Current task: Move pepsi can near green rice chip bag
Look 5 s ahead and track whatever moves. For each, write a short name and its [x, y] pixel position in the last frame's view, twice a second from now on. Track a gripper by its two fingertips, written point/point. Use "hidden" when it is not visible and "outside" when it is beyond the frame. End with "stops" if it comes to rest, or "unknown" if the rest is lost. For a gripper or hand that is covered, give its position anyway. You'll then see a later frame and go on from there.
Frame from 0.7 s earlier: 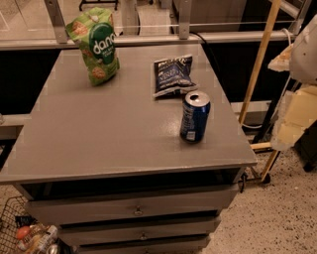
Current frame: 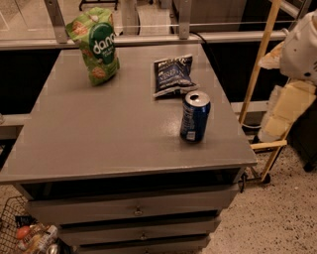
blue pepsi can: [195, 117] [195, 117] [195, 117] [195, 117] [193, 118] [191, 116] [190, 112] [184, 106] [164, 88] [149, 75] [145, 75]
robot gripper: [263, 138]/[260, 63] [237, 131]/[234, 63] [218, 132]/[214, 68] [203, 135]/[200, 78] [195, 129]/[192, 91] [189, 120]/[188, 94] [189, 116]/[187, 90] [182, 110]/[181, 84] [162, 91]/[163, 65] [145, 78]/[148, 53] [140, 77]/[143, 53]

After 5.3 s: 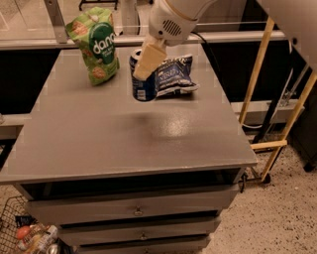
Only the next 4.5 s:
blue pepsi can: [143, 75] [137, 69] [128, 62] [121, 64] [118, 69] [116, 71] stops
robot gripper: [138, 77]/[142, 53] [130, 70]/[135, 48] [120, 63]/[125, 42] [112, 65]/[118, 45] [109, 69]/[115, 50] [107, 72]/[113, 52] [106, 72]/[112, 53] [106, 74]/[113, 50] [106, 78]/[116, 44] [125, 84]/[138, 45]

